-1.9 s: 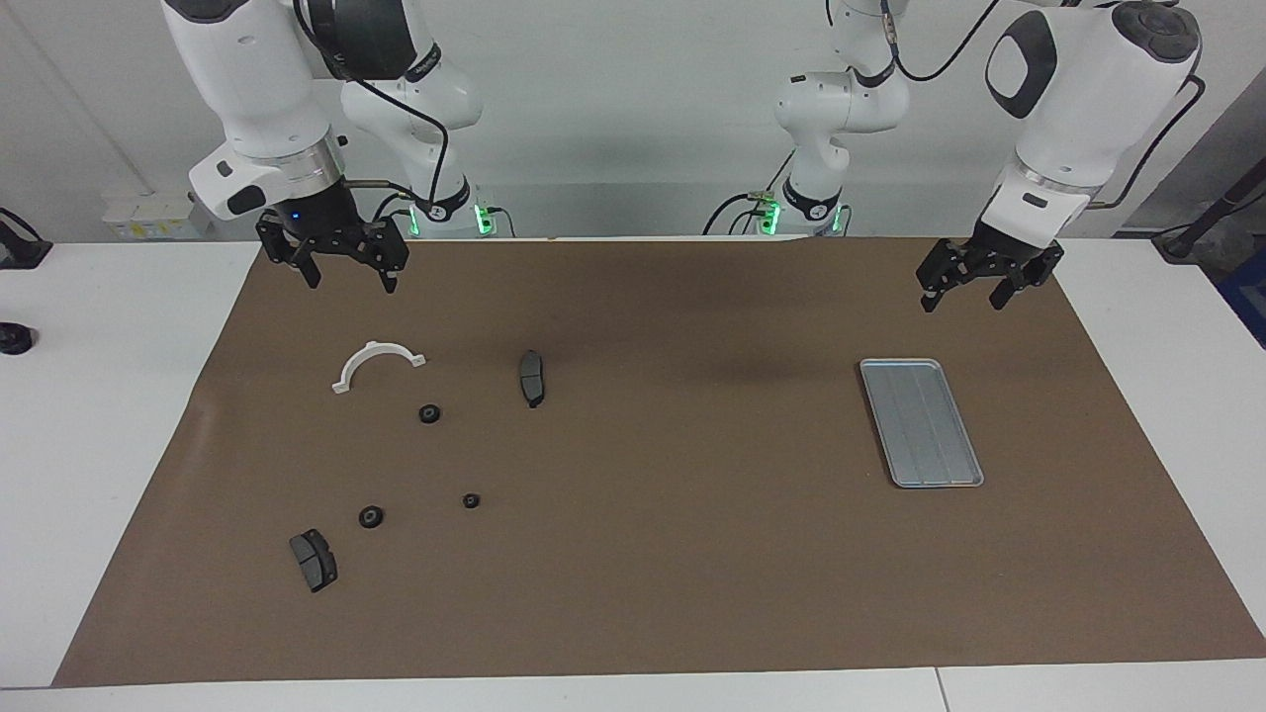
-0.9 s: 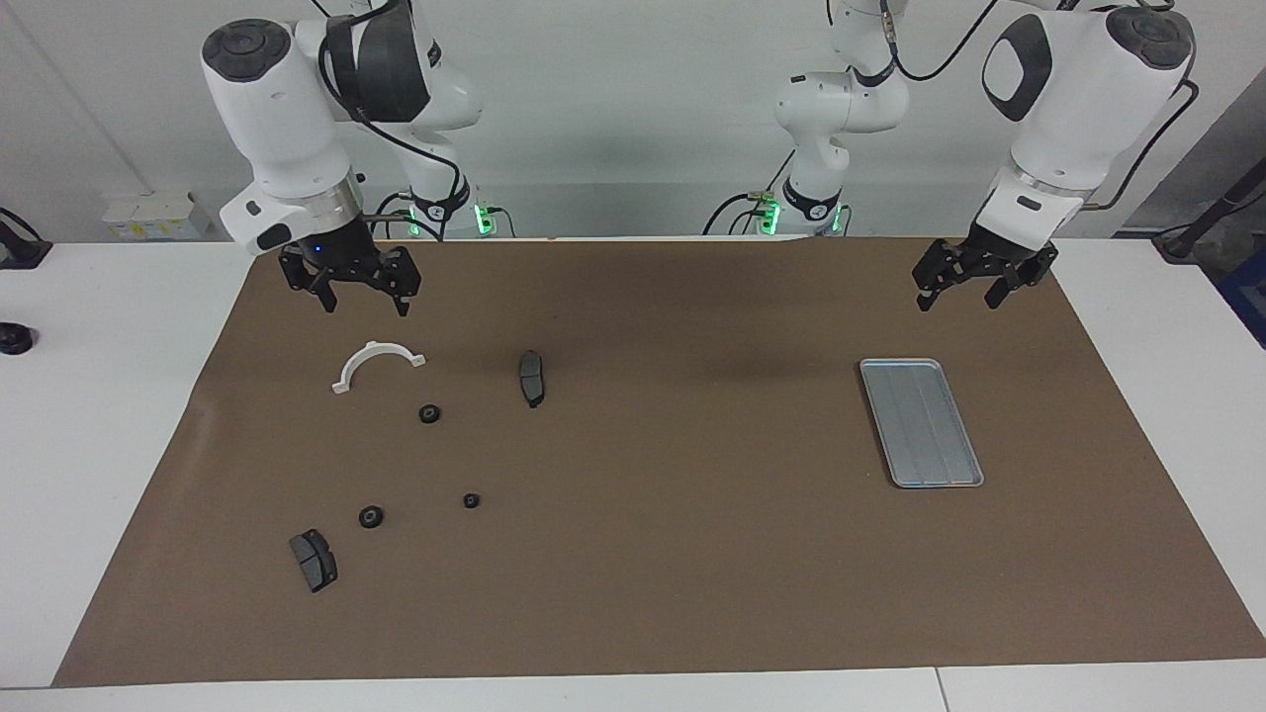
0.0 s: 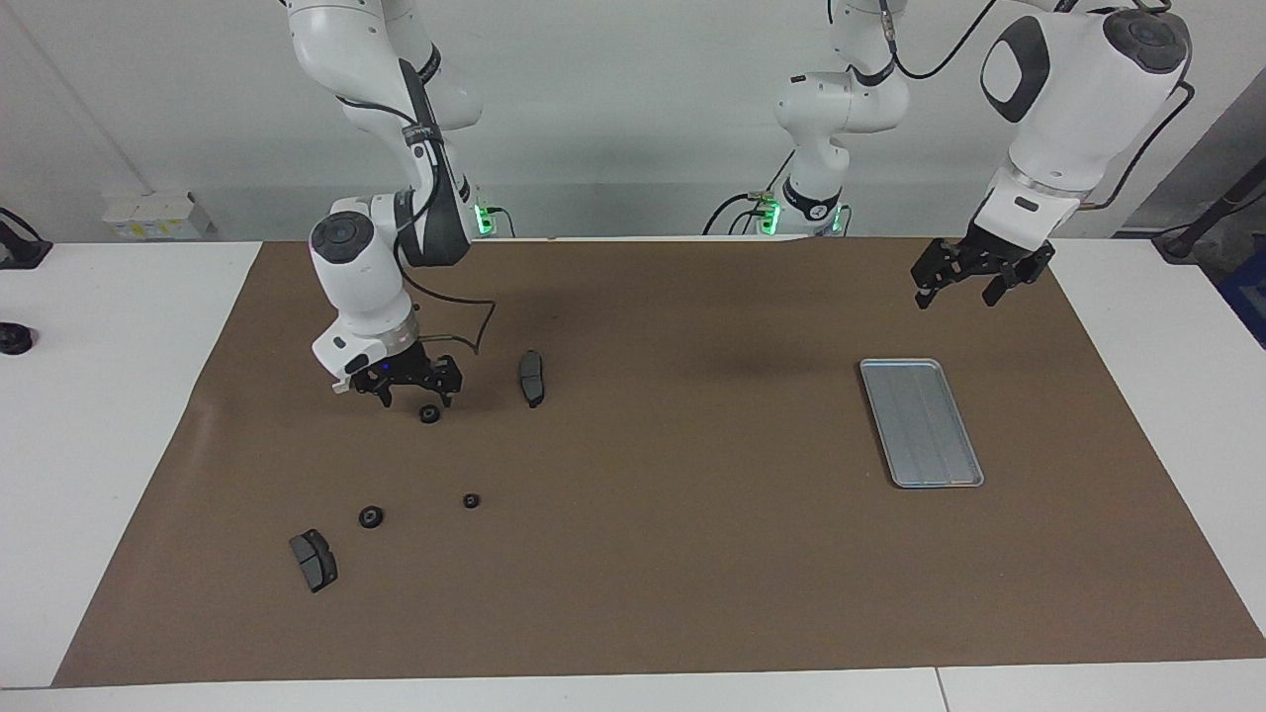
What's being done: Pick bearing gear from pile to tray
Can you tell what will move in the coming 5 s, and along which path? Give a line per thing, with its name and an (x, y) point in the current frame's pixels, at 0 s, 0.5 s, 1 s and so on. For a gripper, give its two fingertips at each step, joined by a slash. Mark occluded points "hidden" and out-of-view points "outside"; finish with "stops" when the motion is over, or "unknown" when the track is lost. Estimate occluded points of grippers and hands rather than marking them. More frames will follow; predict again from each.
black bearing gear: (429, 413) (429, 413) (429, 413) (436, 415) (515, 408) (604, 399) (681, 394) (725, 394) (718, 402) stops
robot's left gripper: (926, 303)/(988, 300) (929, 303)/(991, 300) (930, 303)/(992, 299) (930, 303)/(992, 299) (930, 303)/(992, 299) (930, 303)/(992, 299) (930, 303)/(992, 299) (930, 303)/(992, 299) (926, 303)/(988, 300) (899, 303)/(961, 302) (753, 344)/(811, 340)
robot's right gripper: (390, 404)/(445, 404) (400, 415)/(451, 415) (412, 418)/(442, 418) (431, 420)/(451, 420) (511, 411)/(531, 414) (617, 398)/(636, 403) (696, 400)/(715, 406) (716, 395)/(735, 400) (691, 403)/(733, 415) (630, 421)/(686, 435) (485, 404)/(544, 414)

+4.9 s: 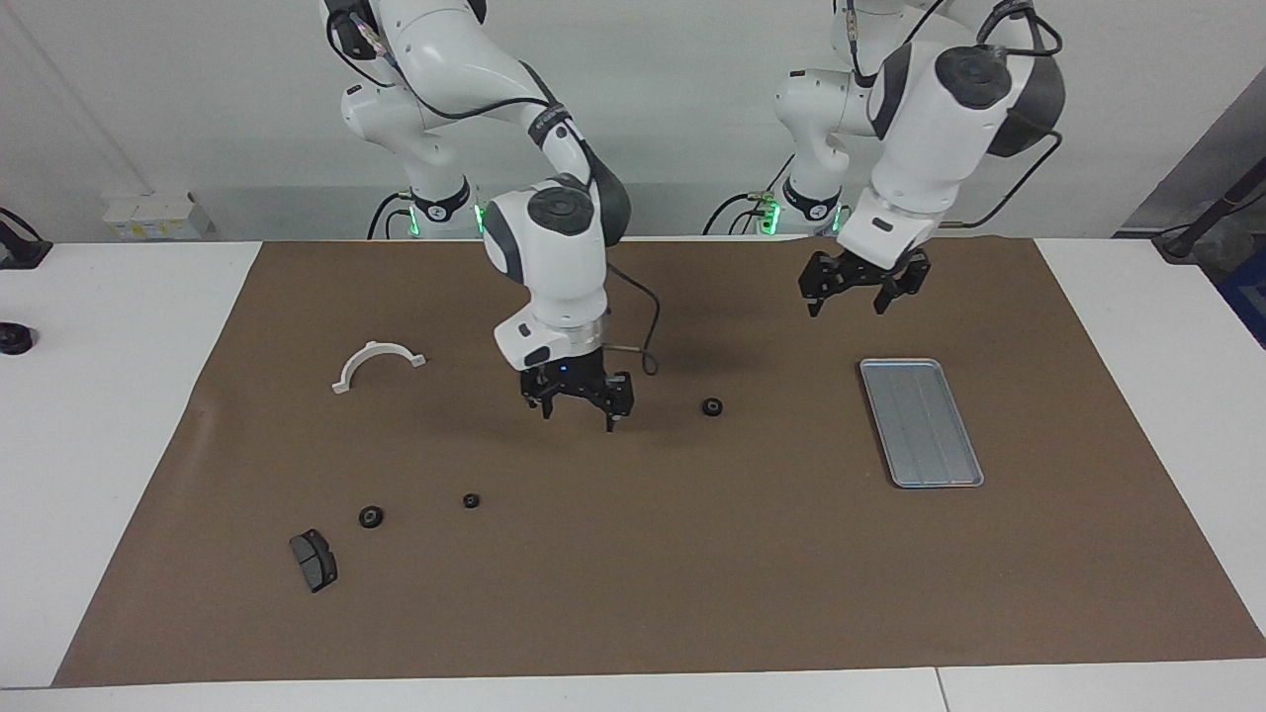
black bearing gear: (712, 407) (712, 407) (712, 407) (712, 407) (712, 407) (721, 410) (778, 415) (885, 420) (919, 416) stops
black bearing gear: (370, 516) (370, 516) (370, 516) (370, 516) (370, 516) (367, 509) (405, 483) (504, 447) (631, 415) (700, 414) (724, 418)
robot's left gripper: (785, 324)/(844, 320) (716, 382)/(767, 379) (687, 407)/(730, 405) (693, 411)/(730, 410) (697, 411)/(727, 411) (704, 412)/(722, 412) (775, 431)/(794, 431) (897, 430)/(915, 428) (917, 417)/(939, 417) (904, 419)/(950, 420) (873, 429)/(916, 430)
robot's right gripper: (518, 410)/(576, 421) (403, 406)/(464, 411) (337, 445)/(400, 446) (328, 507)/(389, 508) (351, 523)/(385, 524) (358, 523)/(380, 524) (364, 486)/(387, 487) (494, 449)/(516, 452) (624, 417)/(645, 420) (693, 423)/(713, 425) (714, 422)/(739, 423)

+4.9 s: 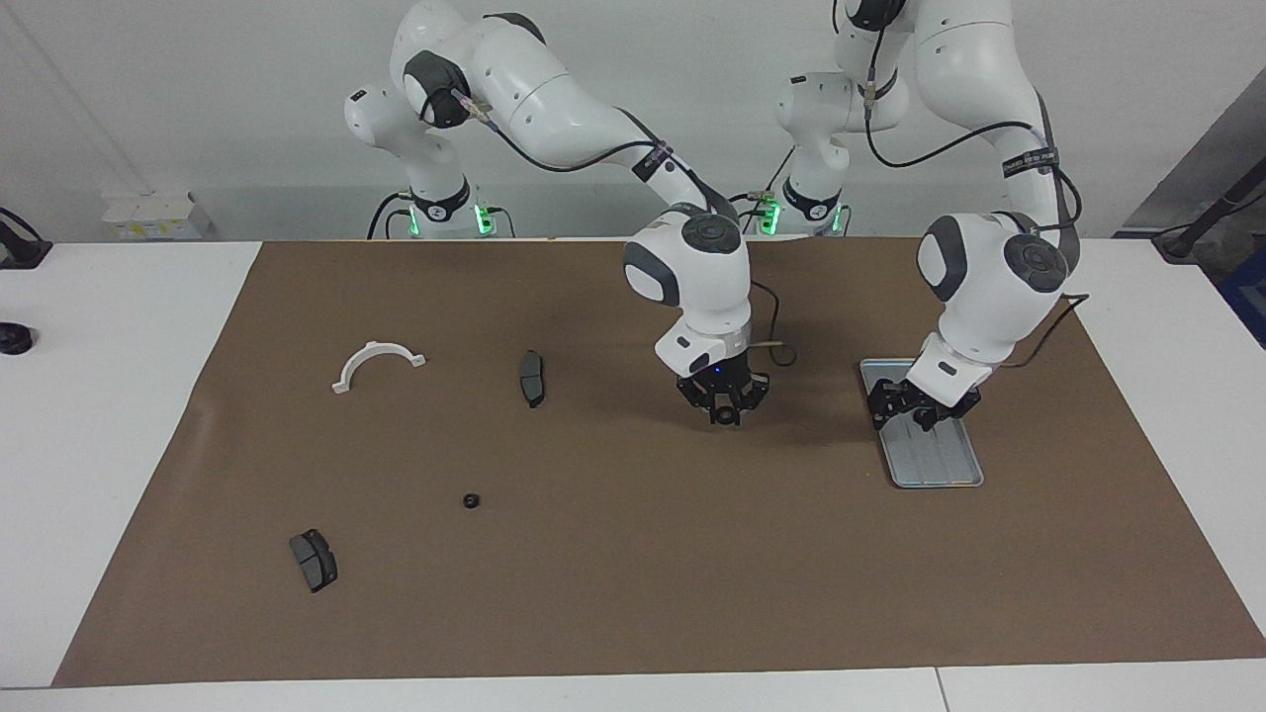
black bearing gear: (726, 415) (720, 425) (720, 425) (720, 425) (720, 425) (723, 425) (724, 425) (827, 441) (885, 424) (890, 400) (890, 400)
small black bearing gear: (471, 500) (471, 500) (471, 500) (471, 500) (471, 500) (471, 500) (471, 500) (471, 500) (470, 501) (478, 500) (570, 463)
robot's left gripper: (882, 427)/(927, 427) (857, 436)/(897, 435) (748, 442)/(785, 440) (703, 437)/(738, 437) (706, 434)/(737, 435) (712, 433)/(737, 433) (717, 434)/(736, 434) (828, 448)/(849, 447) (897, 417)/(917, 421) (880, 400)/(911, 406) (873, 408)/(918, 416)
robot's right gripper: (715, 422)/(736, 424) (701, 421)/(746, 424) (607, 433)/(665, 442) (458, 411)/(519, 417) (384, 391)/(450, 394) (387, 433)/(452, 436) (411, 491)/(472, 493) (432, 504)/(483, 505) (446, 504)/(483, 505) (459, 507)/(474, 507) (544, 472)/(559, 473)

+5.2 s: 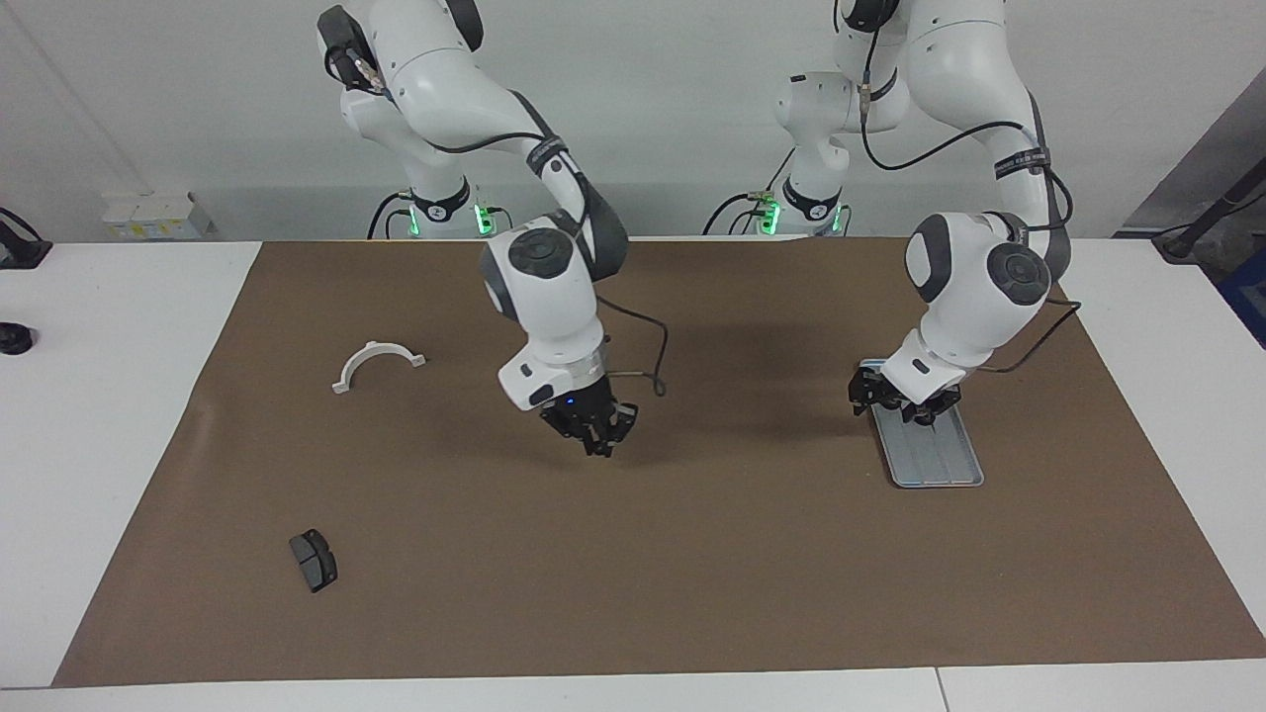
small black bearing gear: (599, 451) (690, 405) (718, 395) (722, 397) (722, 398) (722, 398) (722, 398) (722, 398) (721, 398) (721, 399) (771, 409)
robot's left gripper: (860, 413)/(905, 419) (849, 430)/(892, 433) (839, 439)/(880, 440) (816, 450)/(856, 449) (736, 436)/(771, 436) (717, 413)/(748, 414) (707, 398)/(735, 399) (705, 394)/(731, 395) (707, 395)/(727, 396) (715, 398)/(727, 398) (785, 420)/(798, 420)
robot's right gripper: (591, 452)/(606, 454) (686, 409)/(700, 411) (723, 391)/(736, 391) (696, 400)/(736, 401) (573, 406)/(629, 413) (439, 372)/(501, 380) (360, 318)/(431, 323) (340, 298)/(413, 299) stops

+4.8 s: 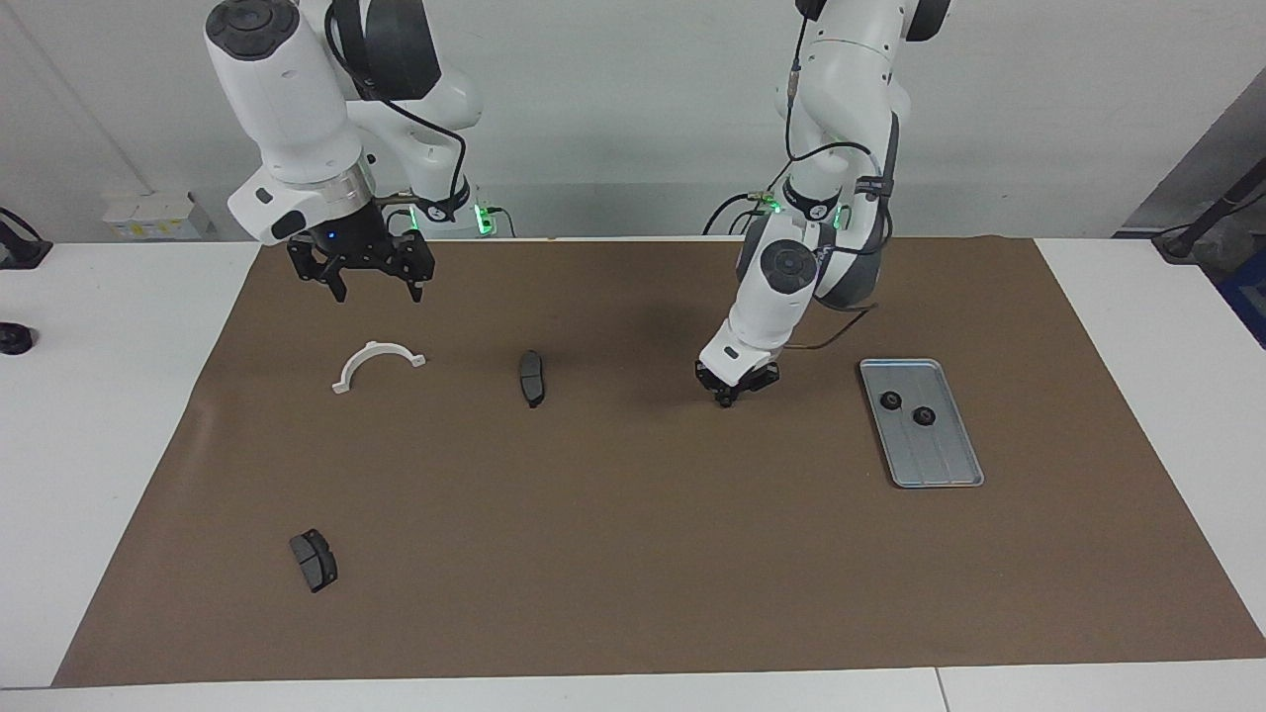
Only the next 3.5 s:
small black bearing gear: (724, 401) (842, 421) (947, 382) (940, 381) (940, 388) stops
robot's left gripper: (742, 412)/(755, 412) (859, 413)/(872, 414) (944, 377)/(956, 381) (927, 376)/(947, 383) (956, 360)/(1011, 369) (988, 298)/(1055, 304) (931, 280)/(1001, 285) (945, 276)/(1014, 281)

